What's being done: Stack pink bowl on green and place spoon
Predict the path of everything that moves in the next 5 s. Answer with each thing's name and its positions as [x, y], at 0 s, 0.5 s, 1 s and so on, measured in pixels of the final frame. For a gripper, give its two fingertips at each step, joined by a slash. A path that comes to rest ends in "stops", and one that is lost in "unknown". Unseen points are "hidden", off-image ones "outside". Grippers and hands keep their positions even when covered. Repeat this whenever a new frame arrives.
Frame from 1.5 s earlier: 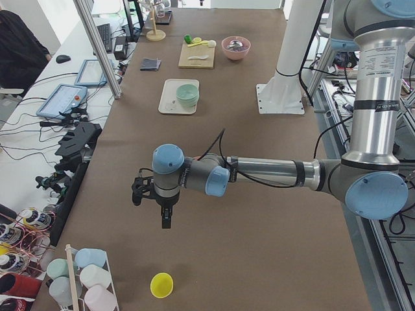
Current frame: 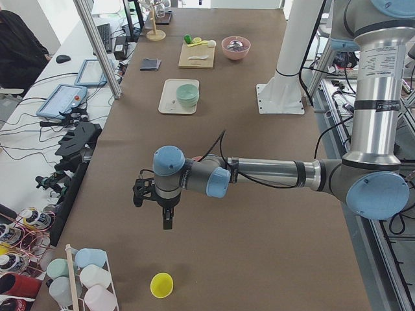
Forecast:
robot's left gripper: [168, 226]/[169, 203] [169, 227]/[170, 204] [169, 227]/[170, 204] [169, 226]/[170, 204] [164, 219]/[166, 196] [157, 184]/[161, 164] [175, 164]/[177, 147] [190, 184]/[191, 167] [193, 191]/[195, 173] [196, 186]/[197, 176] [198, 182]/[199, 179]

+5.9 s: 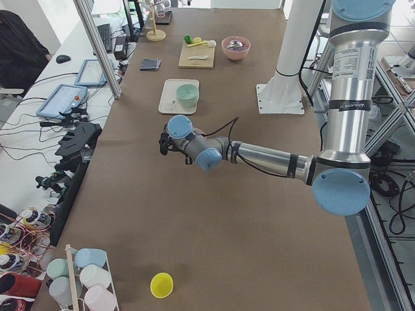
small pink bowl: hidden hidden hidden hidden [183, 124] [181, 114] [178, 103] [178, 96] [182, 93] [185, 91] [187, 89]
white spoon: [198, 58] [198, 58] [198, 58] [198, 58] [198, 58] [196, 54] [193, 50] [191, 46] [189, 44] [188, 41] [187, 40]
robot's left gripper: [192, 156]/[192, 155] [188, 148]/[188, 147] [184, 137]/[184, 137] [184, 136]/[184, 135] [184, 136]/[184, 135] [184, 135]/[184, 135] [183, 129]/[183, 129] [181, 96]/[181, 95] [188, 91]/[188, 90] [189, 95]/[189, 94] [189, 96]/[189, 96]
robot's right gripper: [188, 5]/[190, 1] [187, 33]/[187, 27] [193, 51]/[193, 45] [195, 59]/[195, 52] [195, 61]/[194, 55] [195, 60]/[195, 57] [192, 56]/[192, 54] [186, 45]/[186, 45] [184, 41]/[184, 40] stops

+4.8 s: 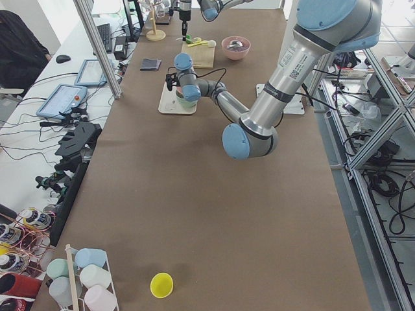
white spoon: [187, 40] [187, 40] [186, 39] [186, 49] [185, 62] [184, 74] [182, 83] [180, 89] stops
robot's left gripper: [189, 96]/[189, 95] [188, 96]/[188, 95] [186, 99]/[185, 87] [176, 105]/[174, 89] [172, 137]/[173, 120] [174, 151]/[175, 133] [174, 152]/[175, 134] [174, 153]/[175, 135] [171, 154]/[173, 136] [161, 176]/[163, 156] [164, 205]/[169, 183]
robot's right gripper: [183, 40]/[183, 40] [183, 40]/[183, 39] [183, 40]/[183, 39] [180, 40]/[180, 40] [182, 62]/[182, 61] [177, 75]/[177, 74] [174, 84]/[174, 83] [173, 84]/[175, 82] [173, 77]/[177, 73] [181, 45]/[182, 37] [195, 17]/[194, 10]

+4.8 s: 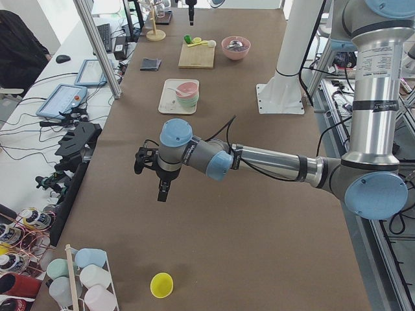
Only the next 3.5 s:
robot's left gripper: [161, 198]/[166, 177] [170, 213]/[175, 192] [172, 222]/[178, 200] stops
robot's right gripper: [190, 26]/[191, 18] [198, 9]/[198, 3] [198, 8]/[198, 2] stops

